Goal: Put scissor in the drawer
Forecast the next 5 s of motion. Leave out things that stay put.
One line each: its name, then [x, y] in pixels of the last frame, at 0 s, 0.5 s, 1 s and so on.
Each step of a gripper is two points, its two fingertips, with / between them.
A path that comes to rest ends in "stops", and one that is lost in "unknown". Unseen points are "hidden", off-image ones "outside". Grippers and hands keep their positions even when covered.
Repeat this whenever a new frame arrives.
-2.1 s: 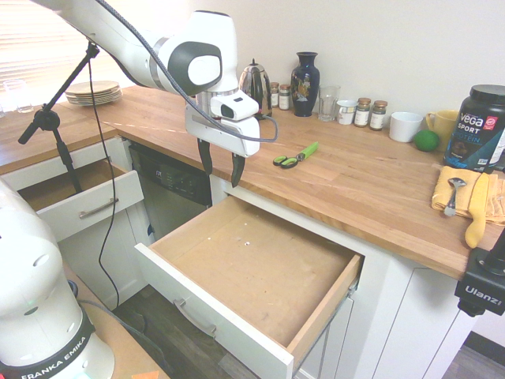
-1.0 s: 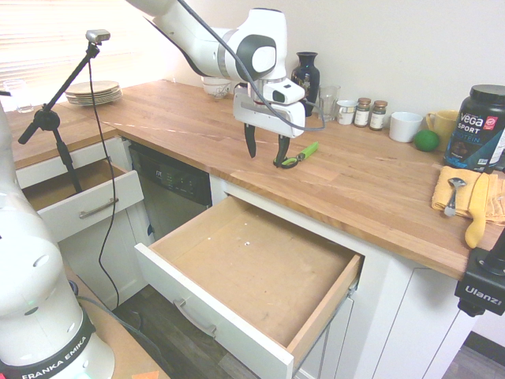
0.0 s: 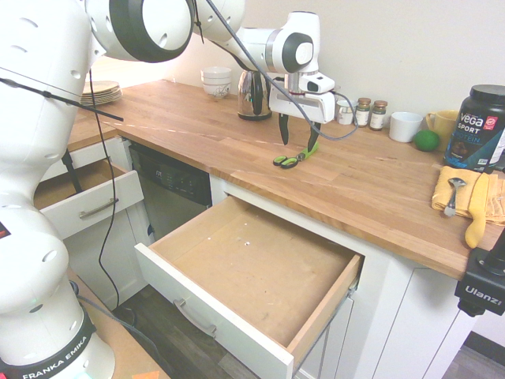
green and black scissors: [295, 157] [295, 157] [295, 157] [295, 157] [295, 157] [295, 158] [294, 157] [291, 154] [286, 142] [277, 133] [267, 131]
gripper: [310, 149]/[289, 142] [310, 154]/[290, 147] [307, 159]/[287, 152] [307, 162]/[287, 154] [307, 162]/[287, 154] [305, 161]/[290, 155] [302, 159]/[295, 156] [299, 153]/[295, 152] [296, 139]/[293, 138] [290, 132]/[287, 131] [276, 130]/[273, 129]

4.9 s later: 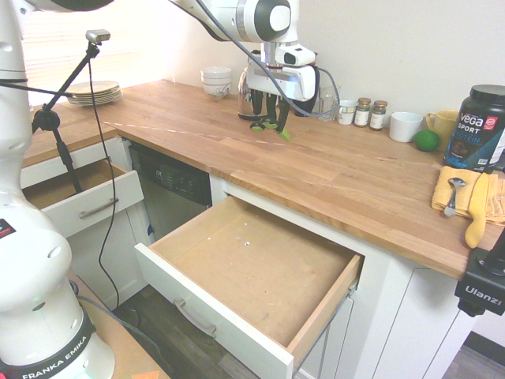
green and black scissors: [270, 128] [254, 141] [242, 156] [228, 176] [225, 206] [230, 232] [239, 252] [243, 267] [250, 268] stops
gripper: [280, 128]/[277, 127] [264, 143]/[261, 141] [253, 156]/[250, 155] [238, 177]/[235, 175] [231, 205]/[228, 203] [243, 238]/[239, 235] [248, 250]/[244, 247] [252, 263]/[249, 261] [260, 262]/[256, 260] [264, 259]/[260, 257] [268, 259]/[258, 254]

